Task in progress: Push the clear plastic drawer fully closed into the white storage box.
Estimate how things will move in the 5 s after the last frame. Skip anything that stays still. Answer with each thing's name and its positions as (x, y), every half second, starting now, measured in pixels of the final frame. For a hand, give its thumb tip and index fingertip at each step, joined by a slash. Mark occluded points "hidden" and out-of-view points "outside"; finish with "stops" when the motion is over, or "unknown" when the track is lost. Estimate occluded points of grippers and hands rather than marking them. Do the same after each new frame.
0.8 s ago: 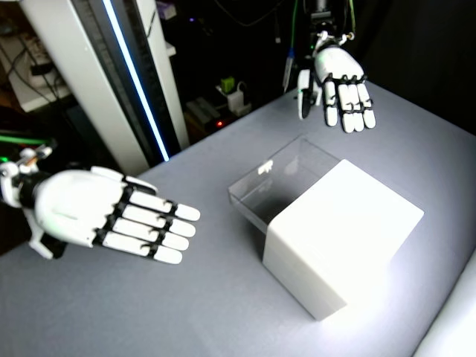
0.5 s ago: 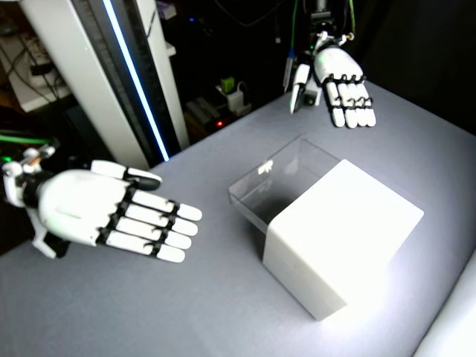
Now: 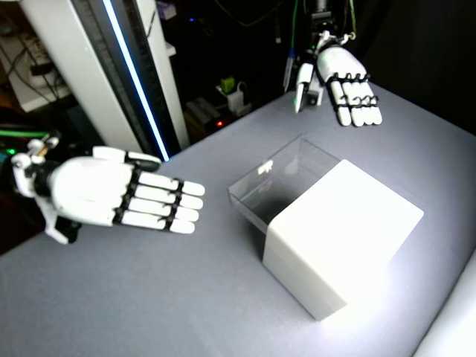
clear plastic drawer: (296, 198) (296, 198) (296, 198) (297, 197) (303, 202) (315, 211) (333, 225) (338, 228) stops
left white robot hand: (160, 161)/(204, 190) (176, 148)/(223, 161) (199, 139)/(246, 145) (212, 134)/(259, 137) (218, 135)/(267, 135) (224, 141)/(277, 141) (237, 155)/(295, 162) (239, 159)/(299, 168) (229, 147)/(291, 152) (196, 139)/(252, 147) (166, 169)/(205, 189)
right white robot hand: (297, 112)/(346, 124) (308, 114)/(355, 120) (313, 113)/(359, 117) (316, 111)/(364, 113) (317, 110)/(366, 112) (319, 110)/(367, 111) (321, 111)/(367, 111) (321, 111)/(366, 112) (323, 109)/(369, 109) (322, 108)/(367, 106) (320, 103)/(371, 97)

